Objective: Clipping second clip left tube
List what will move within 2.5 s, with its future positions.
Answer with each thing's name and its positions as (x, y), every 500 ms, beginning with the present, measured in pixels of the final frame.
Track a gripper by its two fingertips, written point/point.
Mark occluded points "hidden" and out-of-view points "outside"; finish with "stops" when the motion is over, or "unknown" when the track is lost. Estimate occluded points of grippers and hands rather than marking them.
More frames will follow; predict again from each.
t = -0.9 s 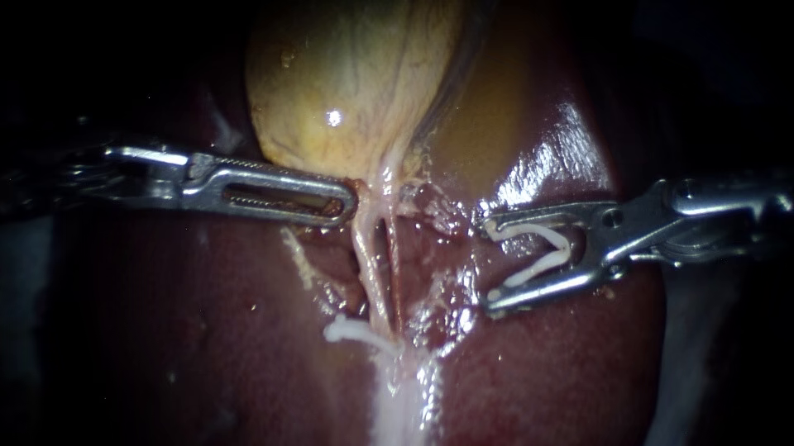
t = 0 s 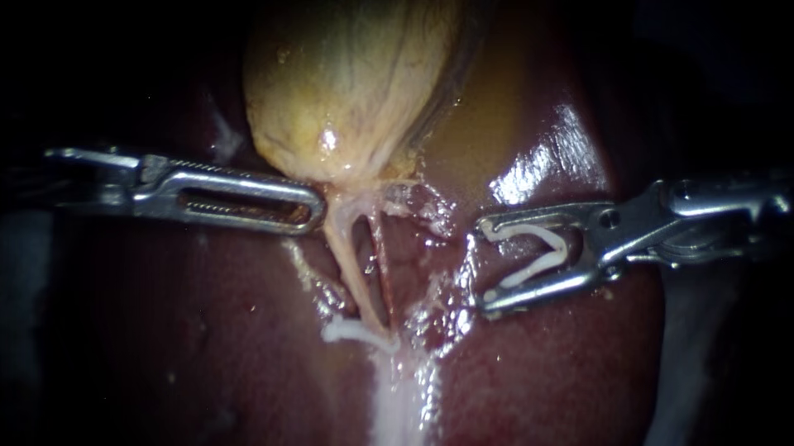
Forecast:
white surgical clip: (530, 254) (491, 266) (428, 288) (368, 311) (351, 327) (346, 330)
right gripper: (479, 225)/(481, 310) (442, 235)/(441, 318) (385, 255)/(379, 337) (329, 276)/(320, 357) (308, 301)/(302, 365) (300, 325)/(300, 346)

